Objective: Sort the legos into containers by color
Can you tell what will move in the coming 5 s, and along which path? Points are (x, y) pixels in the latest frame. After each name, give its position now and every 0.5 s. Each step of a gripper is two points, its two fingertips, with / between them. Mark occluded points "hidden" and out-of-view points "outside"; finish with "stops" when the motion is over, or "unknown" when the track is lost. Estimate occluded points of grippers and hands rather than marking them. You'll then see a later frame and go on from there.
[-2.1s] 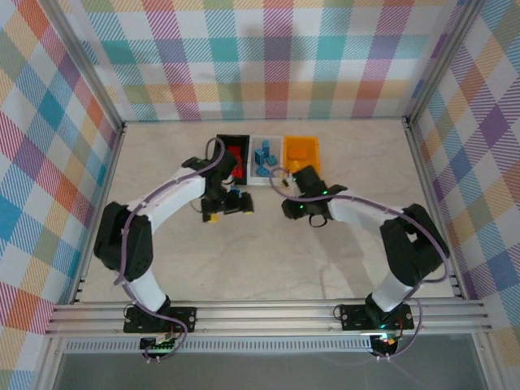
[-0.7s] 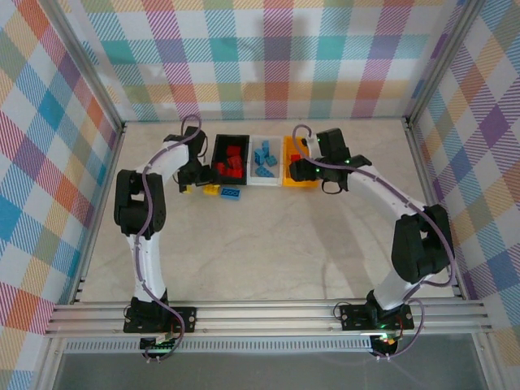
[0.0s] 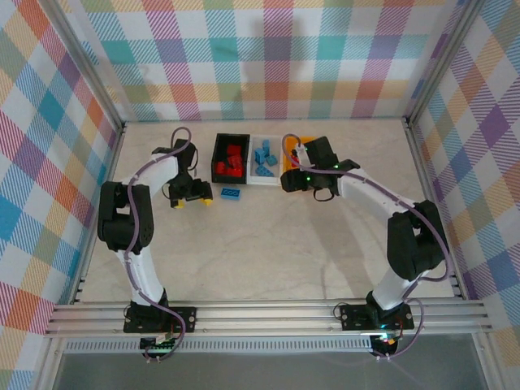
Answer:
red lego brick: (296, 160) hidden hidden hidden (296, 160) (295, 161) (293, 168) stops
yellow lego brick: (205, 196) (206, 198) (211, 193) (233, 177) (255, 162) (278, 156) (294, 161) stops
robot's left gripper: (184, 205)/(206, 201) (187, 202)/(211, 195) (190, 205)/(208, 199) (194, 204)/(201, 202) (231, 169)/(239, 166) (287, 163)/(294, 161) (290, 157)/(297, 154) (272, 150)/(279, 147) (260, 153)/(267, 151) (238, 159)/(245, 156) (222, 163)/(230, 160)
robot's right gripper: (284, 183)/(300, 179) (279, 187)/(295, 183) (278, 188)/(293, 184) (269, 199)/(285, 195) (301, 191)/(321, 193) (312, 178)/(330, 186) (310, 183)/(327, 191) (299, 156)/(309, 162) (287, 162)/(296, 171) (290, 163)/(296, 171) (290, 169)/(294, 176)

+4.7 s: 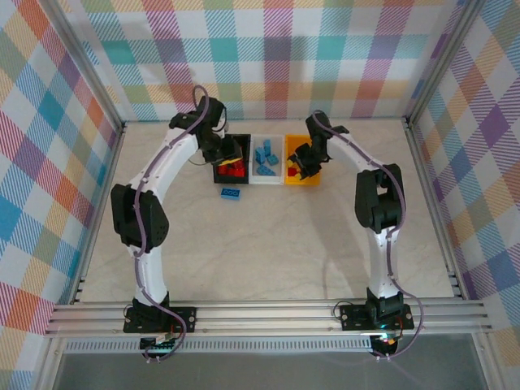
black bin: (232, 158) (231, 158) (229, 159) (226, 159) (223, 160) (217, 160) (208, 161) (199, 162) stops
white bin: (266, 159) (265, 159) (263, 159) (260, 160) (257, 160) (251, 160) (242, 161) (233, 162) stops
yellow bin: (303, 160) (301, 160) (299, 159) (296, 160) (293, 160) (287, 160) (278, 161) (269, 162) stops
red lego brick: (292, 171) (290, 171) (289, 171) (286, 171) (283, 171) (278, 172) (269, 173) (260, 174) stops
yellow lego brick: (297, 163) (295, 163) (294, 163) hidden hidden hidden hidden (264, 167) hidden hidden hidden
robot's left gripper: (229, 160)/(237, 158) (219, 164)/(227, 162) (213, 167)/(220, 164) (213, 167)/(220, 165) (212, 172)/(219, 169) (214, 168)/(221, 166) (215, 172)/(222, 169) (202, 172)/(209, 169) (194, 176)/(201, 173) (191, 179)/(198, 175) (190, 179)/(197, 175)
robot's right gripper: (290, 167)/(296, 175) (290, 170)/(294, 176) (289, 166)/(292, 172) (285, 163)/(289, 170) (286, 169)/(286, 169) (281, 169)/(281, 169) (266, 179)/(268, 182) (256, 164)/(263, 169) (257, 175)/(265, 178) (255, 176)/(262, 178) (261, 178)/(261, 178)

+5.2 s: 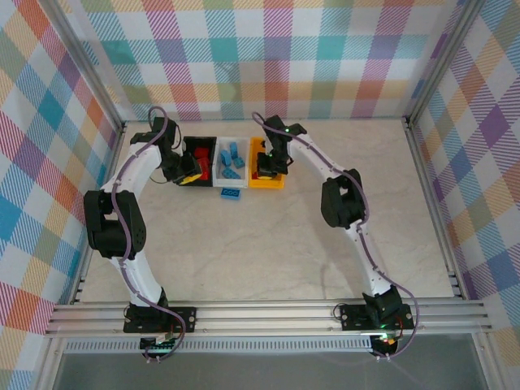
black bin: (197, 162) (197, 162) (197, 162) (194, 160) (194, 160) (207, 166) (213, 168) stops
white bin: (232, 163) (232, 163) (230, 163) (228, 161) (227, 161) (242, 166) (249, 167) stops
yellow bin: (266, 163) (266, 163) (266, 163) (263, 162) (263, 162) (278, 166) (285, 167) stops
red lego brick: (258, 175) (258, 175) (257, 175) (255, 173) (254, 173) (274, 178) (279, 175) hidden hidden (242, 158) (225, 166)
robot's left gripper: (190, 179)/(197, 175) (191, 178)/(197, 175) (190, 181)/(197, 177) (188, 183)/(195, 179) (184, 179)/(191, 176) (183, 175)/(190, 171) (192, 170)/(199, 167) (235, 153)/(242, 151) (272, 158)/(288, 153) (234, 149)/(254, 141) (166, 182)/(188, 171)
robot's right gripper: (261, 178)/(261, 178) (255, 170)/(263, 172) (255, 176)/(262, 178) (251, 173)/(260, 175) (257, 176)/(259, 176) (271, 178)/(271, 178) (278, 176)/(279, 176) (280, 167)/(281, 167) (292, 170)/(292, 170) (269, 163)/(269, 163) (210, 155)/(215, 156)

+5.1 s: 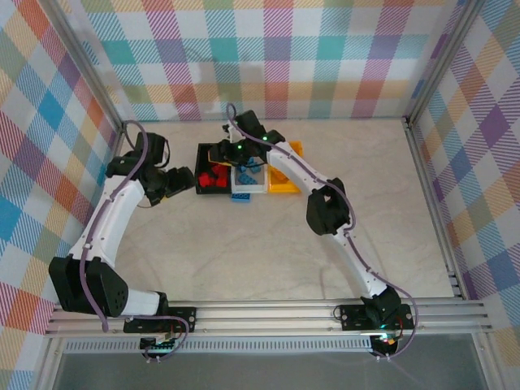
blue lego brick: (240, 197) (240, 197) (240, 197) (240, 198) (240, 198) (240, 198) hidden (255, 164) stops
robot's left gripper: (167, 196)/(190, 185) (212, 211)/(237, 207) (226, 201)/(251, 202) (227, 200)/(252, 202) (228, 200)/(251, 201) (234, 195)/(250, 197) (231, 192)/(248, 192) (245, 158)/(263, 159) (242, 151)/(264, 151) (222, 146)/(248, 144) (161, 200)/(189, 190)
robot's right gripper: (210, 159)/(219, 161) (247, 186)/(261, 187) (262, 192)/(277, 194) (268, 187)/(283, 190) (267, 187)/(281, 190) (268, 190)/(281, 193) (270, 193)/(283, 196) (274, 189)/(288, 192) (296, 179)/(311, 185) (319, 159)/(335, 164) (347, 181)/(363, 182)

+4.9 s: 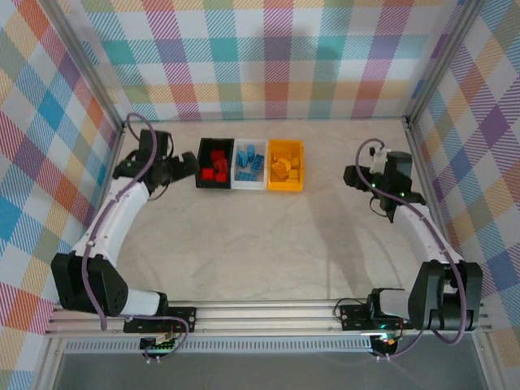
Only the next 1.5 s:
robot's left gripper: (164, 176)/(192, 165) (151, 202)/(180, 195) (159, 200)/(188, 197) (169, 197)/(196, 196)
robot's right gripper: (346, 170)/(363, 172) (342, 191)/(358, 191) (339, 189)/(364, 187) (339, 189)/(364, 187)

